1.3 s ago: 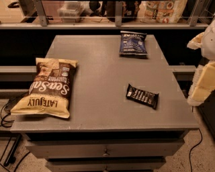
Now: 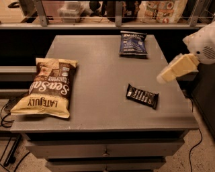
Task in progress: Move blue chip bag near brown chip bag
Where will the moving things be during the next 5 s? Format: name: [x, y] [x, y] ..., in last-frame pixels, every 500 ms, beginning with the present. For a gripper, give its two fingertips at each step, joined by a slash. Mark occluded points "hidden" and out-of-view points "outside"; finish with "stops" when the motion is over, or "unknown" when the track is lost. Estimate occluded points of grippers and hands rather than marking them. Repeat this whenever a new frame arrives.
blue chip bag: [133, 43] [133, 43] [133, 43] [133, 43] [133, 43] [133, 43] [133, 43] [131, 43] [130, 41] [123, 38] [116, 35]
robot gripper: [162, 82]/[159, 79] [148, 64]/[146, 61] [143, 59]/[141, 56] [132, 56]/[131, 54] [123, 54]/[122, 51] [117, 52]/[117, 50] [115, 51]/[115, 49] [118, 50]/[118, 48] [122, 46]/[123, 46] [119, 42]/[119, 42] [115, 37]/[116, 38]

